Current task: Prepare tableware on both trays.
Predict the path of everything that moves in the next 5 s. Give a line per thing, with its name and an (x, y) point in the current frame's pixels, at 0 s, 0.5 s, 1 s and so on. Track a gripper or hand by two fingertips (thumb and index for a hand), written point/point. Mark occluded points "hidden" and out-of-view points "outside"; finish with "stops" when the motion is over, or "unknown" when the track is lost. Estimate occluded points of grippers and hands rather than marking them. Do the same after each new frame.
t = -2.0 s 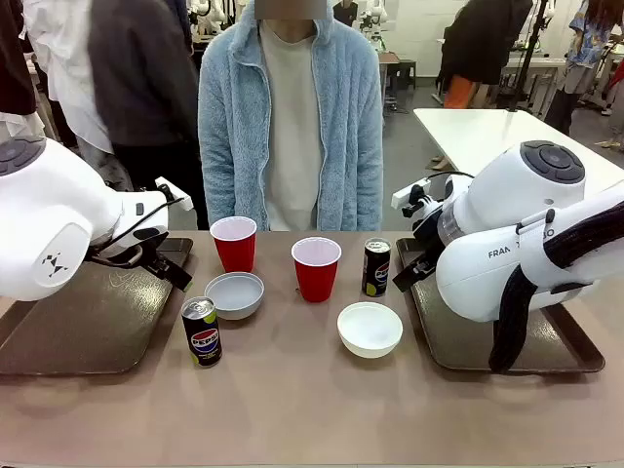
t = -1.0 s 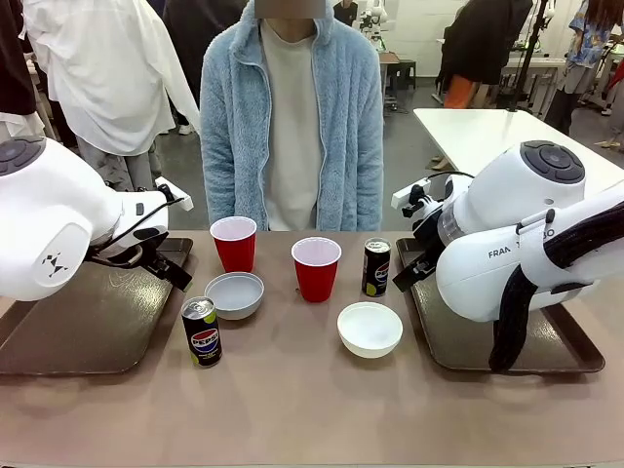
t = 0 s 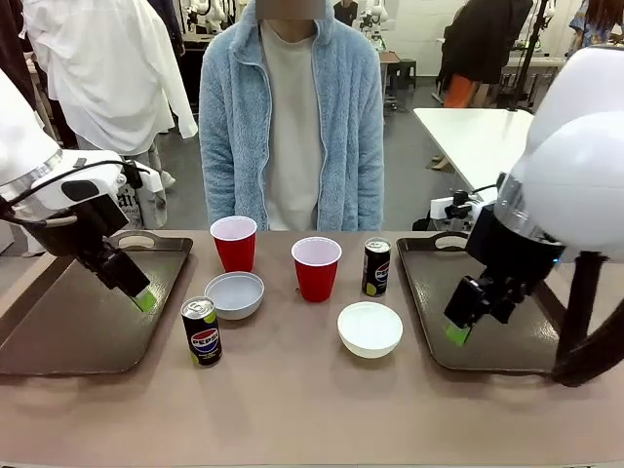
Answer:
red plastic cup: (234, 244) (234, 244) (234, 244) (234, 244) (234, 244) (234, 244) (234, 244) (238, 229) (261, 158) (266, 111) (200, 163)
hand on the left: outside outside outside outside outside (231, 225)/(218, 232) (241, 231)/(216, 238) (251, 224)/(222, 232) (264, 165)/(262, 174) (263, 126)/(278, 134) (211, 167)/(200, 165)
robot's left gripper: (149, 306)/(120, 285) (154, 289)/(125, 275) (75, 238)/(82, 260) outside outside stops
robot's right gripper: (497, 319)/(454, 338) (485, 314)/(445, 326) (552, 300)/(534, 267) outside outside outside outside outside (610, 247)/(562, 212) (489, 279)/(436, 270) (443, 286)/(395, 283)

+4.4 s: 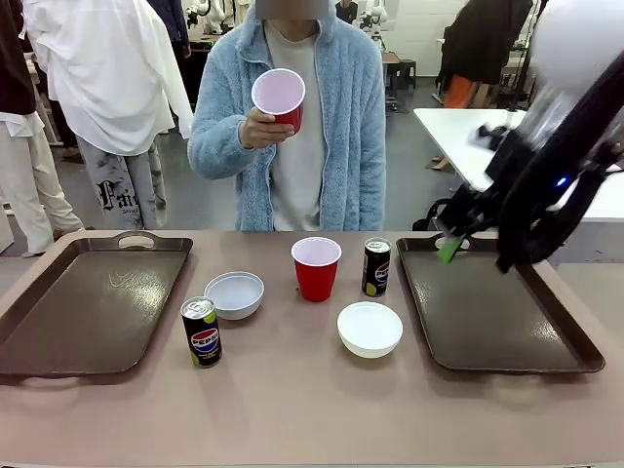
red plastic cup: (279, 100) (213, 153) (147, 205) (95, 247) stops
black Pepsi can: (376, 267) (376, 267) (376, 267) (376, 267) (376, 267) (376, 267) (376, 267) (376, 267) (376, 267) (384, 259) (397, 245)
white bowl: (370, 330) (370, 330) (370, 330) (370, 330) (370, 330) (370, 330) (376, 324) (409, 294) (441, 265) (460, 259) (471, 268)
hand on the left: (274, 118)/(293, 128) (221, 159)/(215, 159) (169, 199)/(137, 190) (127, 232)/(75, 214) outside outside outside outside outside outside outside
hand on the right: outside outside outside outside outside outside outside outside (356, 214)/(368, 226) (365, 219)/(380, 231) (379, 227)/(400, 239)
robot's right gripper: (506, 266)/(451, 254) (449, 290)/(401, 286) (442, 285)/(395, 281) (425, 291)/(380, 289) (414, 305)/(369, 307) (399, 322)/(388, 323) (399, 321)/(390, 322) (396, 313)/(395, 313) (447, 269)/(445, 269) (514, 240)/(513, 240) (503, 266)/(502, 265)

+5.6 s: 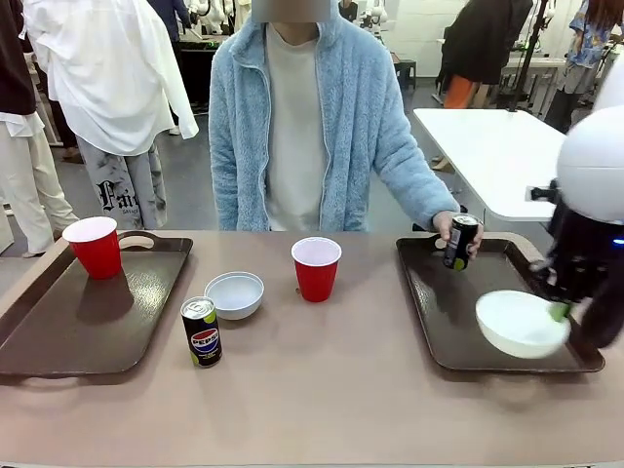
black Pepsi can: (202, 331) (202, 331) (202, 331) (202, 331) (202, 331) (202, 331) (202, 331) (202, 331) (202, 331) (202, 331) (208, 312)
white bowl: (523, 324) (540, 324) (503, 296) (472, 292) (469, 302) stops
hand on the left: outside outside outside outside outside outside outside (226, 222)/(219, 232) (221, 236)/(199, 257) (219, 299)/(180, 328) (228, 304)/(196, 330)
hand on the right: (446, 238)/(474, 244) (450, 231)/(480, 226) outside outside outside outside outside outside outside outside outside
robot's right gripper: (556, 313)/(554, 313) (589, 320)/(587, 320) (540, 283)/(538, 283) (500, 290)/(498, 290) (513, 296)/(478, 295) (529, 291)/(481, 290) (558, 263)/(502, 264) (559, 265)/(503, 266) (558, 265)/(502, 265) (573, 241)/(537, 209) (611, 235)/(590, 191)

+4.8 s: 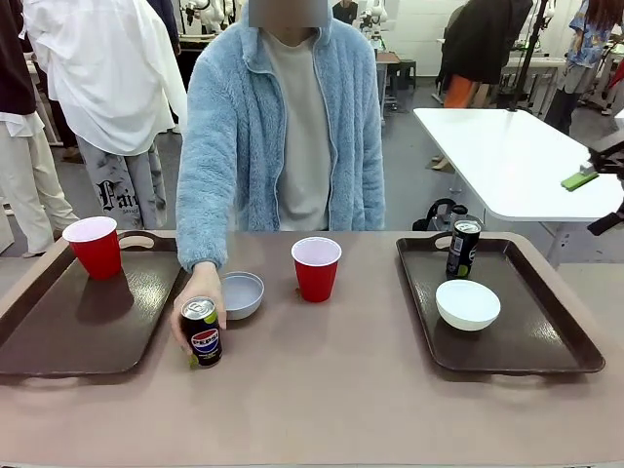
black Pepsi can: (202, 331) (216, 282) (272, 118) (278, 111) (196, 197) (132, 257) stops
hand on the left: (223, 327)/(189, 351) (234, 269)/(206, 297) (265, 115)/(287, 133) (283, 111)/(292, 127) (211, 179)/(185, 205) (146, 253)/(115, 265) (194, 216)/(183, 226) outside outside outside outside
robot's left gripper: outside (16, 205)/outside (83, 225)/(34, 221) (143, 243)/(104, 233) (77, 298)/(49, 283) (0, 323)/outside (0, 324)/outside (1, 322)/outside (69, 265)/(29, 239) (117, 266)/(72, 246) (170, 275)/(131, 254)
robot's right gripper: (590, 232)/(564, 191) outside outside outside stops

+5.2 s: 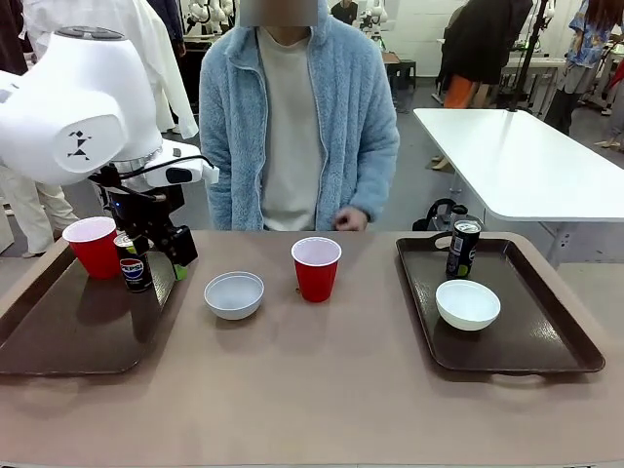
red plastic cup: (316, 268) (316, 268) (311, 191) (307, 114) (349, 155) (415, 230) (432, 256) stops
light grey bowl: (234, 295) (234, 295) (234, 295) (234, 295) (234, 295) (234, 295) (234, 295) (234, 295) (234, 295) (232, 295) (210, 295)
hand on the right: (335, 220)/(339, 228) (320, 254)/(344, 277) (304, 192)/(323, 207) (289, 130)/(303, 137) (336, 160)/(351, 177) (393, 225)/(428, 235) (403, 254)/(434, 249) outside outside outside outside
robot's left gripper: (183, 276)/(148, 254) (187, 277)/(153, 255) (174, 298)/(143, 275) (109, 295)/(78, 271) (128, 295)/(96, 276) (190, 263)/(154, 249) (218, 273)/(185, 257) (226, 286)/(195, 275) (224, 294)/(201, 286) (213, 294)/(207, 292) (205, 294)/(203, 294)

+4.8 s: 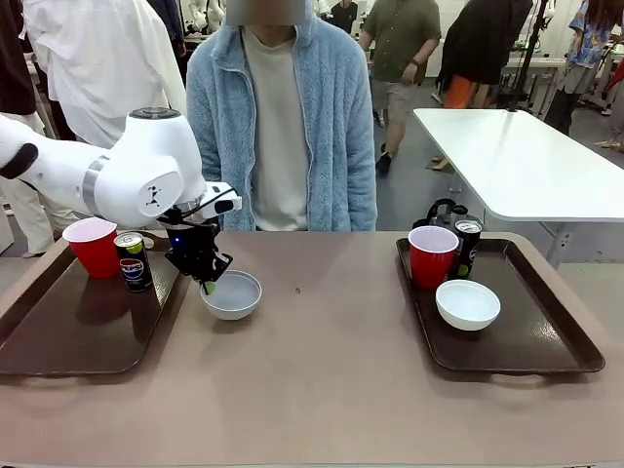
light grey bowl: (231, 294) (179, 296) (127, 297) (75, 298) (99, 327) stops
robot's left gripper: (211, 291)/(209, 291) (180, 295)/(177, 295) (108, 307)/(106, 307) (52, 303)/(50, 303) (86, 328)/(61, 328) (97, 315)/(55, 314) (87, 300)/(43, 296) (71, 293)/(25, 287) (80, 259)/(46, 257) (29, 203)/(40, 222) outside

